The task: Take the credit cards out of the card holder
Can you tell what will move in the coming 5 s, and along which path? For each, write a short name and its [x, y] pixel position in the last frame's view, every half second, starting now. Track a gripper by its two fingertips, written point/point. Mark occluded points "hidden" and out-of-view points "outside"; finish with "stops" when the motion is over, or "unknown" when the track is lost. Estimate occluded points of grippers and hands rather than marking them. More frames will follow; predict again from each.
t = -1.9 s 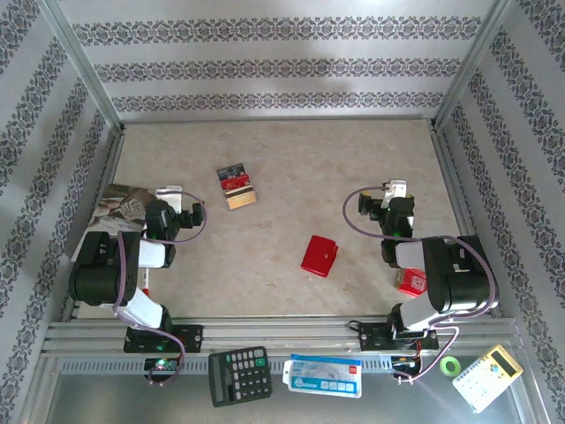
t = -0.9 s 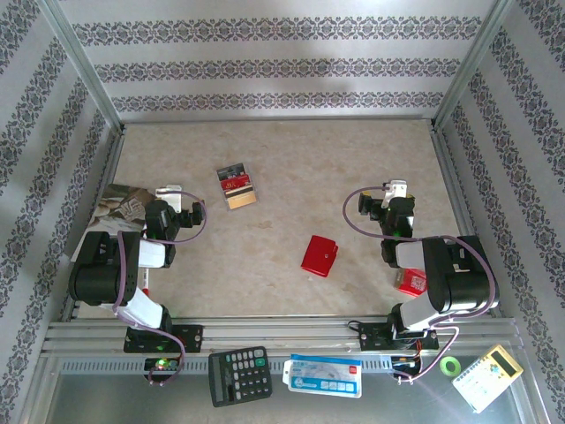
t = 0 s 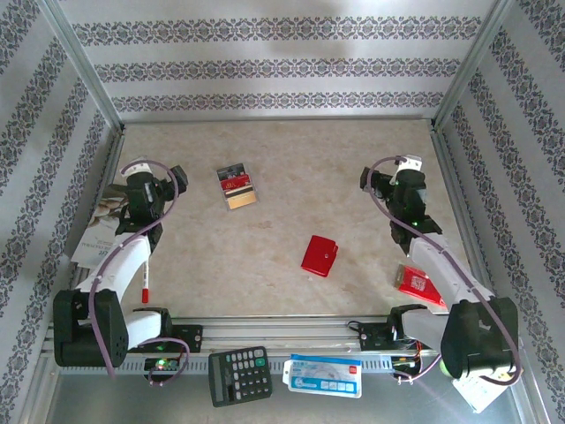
red card holder: [320, 255] [320, 255] [315, 252] [294, 233] [285, 225] [285, 225] [285, 225] [285, 225] [285, 225] [287, 224] [287, 221]
robot's left gripper: [147, 182]/[176, 170] [160, 197]/[184, 179] [170, 199]/[193, 182] [180, 203]/[201, 187] [199, 203]/[219, 188] [249, 225]/[265, 219] [265, 229]/[276, 224] [272, 228]/[282, 224] [270, 229]/[279, 226] [277, 228]/[283, 225] [280, 229]/[283, 227]
robot's right gripper: [371, 170]/[402, 178] [324, 210]/[350, 221] [301, 243]/[327, 252] [280, 226]/[306, 233] [269, 210]/[294, 214] [297, 216]/[313, 221] [295, 217]/[299, 218] stops

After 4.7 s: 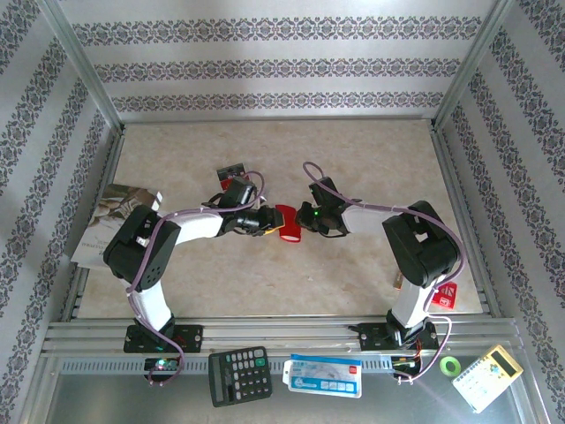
red card holder: [288, 223] [286, 219] [284, 216] [282, 214] [280, 214] [276, 216] [276, 217] [275, 218] [275, 220] [273, 222] [271, 225]
robot's left gripper: [280, 227]/[285, 224] [280, 226]/[280, 226] [276, 214]/[277, 214] [273, 218]/[273, 218] [271, 217]/[272, 217] [268, 220]/[268, 220] [265, 222]/[265, 222] [265, 223]/[265, 223] [260, 224]/[268, 222] [237, 220]/[255, 214] [239, 221]/[256, 214]
robot's right gripper: [297, 221]/[299, 222] [298, 219]/[302, 220] [287, 208]/[299, 211] [287, 213]/[296, 215] [296, 218]/[304, 219] [290, 213]/[298, 215] [283, 213]/[291, 215] [285, 216]/[291, 217] [291, 216]/[292, 216] [284, 216]/[285, 216] [282, 212]/[282, 212]

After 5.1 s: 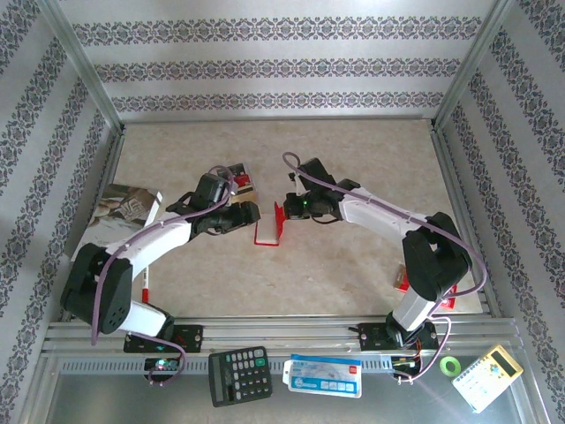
robot's left gripper: [242, 222]/[258, 216] [273, 217]/[278, 216] [287, 225]/[287, 225] [288, 227]/[288, 227] [288, 227]/[288, 227] [268, 216]/[274, 215] [256, 224]/[265, 222] [260, 229]/[264, 228] [263, 228]/[263, 228] stops
robot's right gripper: [287, 211]/[288, 211] [305, 217]/[305, 217] [305, 220]/[312, 221] [307, 218]/[308, 218] [302, 229]/[302, 229] [302, 232]/[303, 232] [303, 233]/[303, 233] [303, 233]/[303, 233] [285, 223]/[288, 224] [278, 231]/[287, 233] [276, 230]/[286, 232]

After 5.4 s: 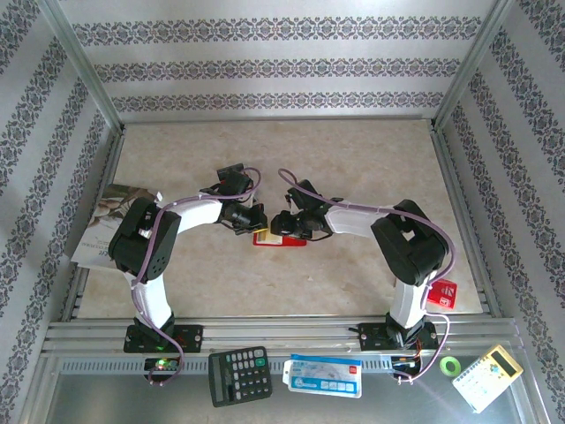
red card holder: [279, 230] [279, 230] [279, 230] [280, 230] [283, 230] [291, 230] stops
robot's left gripper: [266, 228]/[266, 228] [266, 224]/[270, 222] [266, 228]/[270, 226] [269, 230]/[270, 230] [273, 229]/[273, 229] [282, 224]/[282, 224] [298, 222]/[301, 221] [300, 228]/[309, 225] [293, 213]/[304, 210] [250, 212]/[262, 205] [240, 212]/[253, 204]
robot's right gripper: [274, 231]/[284, 234] [279, 233]/[283, 234] [280, 233]/[282, 233] [281, 232]/[282, 233] [282, 231]/[288, 233] [292, 219]/[302, 223] [310, 207]/[319, 211] [313, 207]/[322, 212] [315, 209]/[324, 213] [288, 214]/[298, 216] [284, 231]/[295, 232]

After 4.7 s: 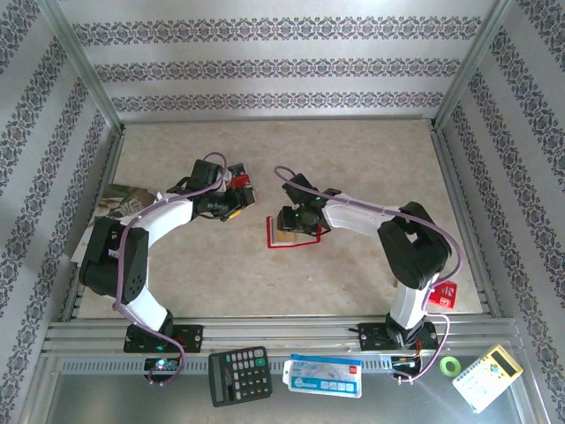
robot's left gripper: [240, 210]/[253, 202] [241, 212]/[254, 204] [247, 217]/[258, 209] [253, 220]/[264, 213] [270, 230]/[276, 226] [278, 233]/[283, 230] [275, 234]/[281, 232] [277, 234]/[282, 233] [279, 234]/[284, 232] [286, 229]/[291, 227] [278, 234]/[283, 232]
robot's right gripper: [283, 225]/[295, 227] [286, 232]/[294, 232] [287, 230]/[295, 231] [288, 233]/[301, 233] [290, 233]/[297, 234] [291, 232]/[297, 233] stops

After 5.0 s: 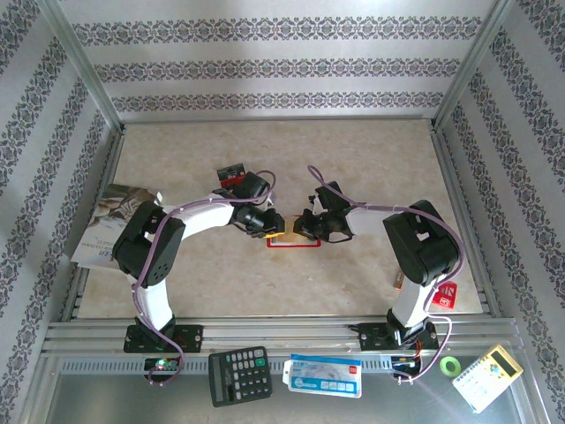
red card holder: [294, 231] [294, 231] [294, 231] [294, 231] [294, 231] [294, 231] [294, 231] [293, 231] [282, 232] [277, 232] [277, 232]
robot's left gripper: [278, 234]/[283, 232] [274, 239]/[280, 238] [274, 239]/[279, 238] [274, 239]/[279, 238] [274, 234]/[280, 233] [278, 235]/[284, 233] [282, 237]/[286, 236] [284, 231]/[284, 231] [269, 234]/[274, 233] [283, 230]/[293, 226] [271, 225]/[279, 221]
robot's right gripper: [295, 232]/[296, 232] [295, 232]/[297, 232] [295, 230]/[300, 232] [293, 233]/[303, 235] [298, 234]/[304, 235] [298, 234]/[304, 235] [298, 234]/[304, 234] [297, 232]/[304, 233] [292, 216]/[300, 217] [305, 212]/[313, 214] [300, 218]/[306, 219]

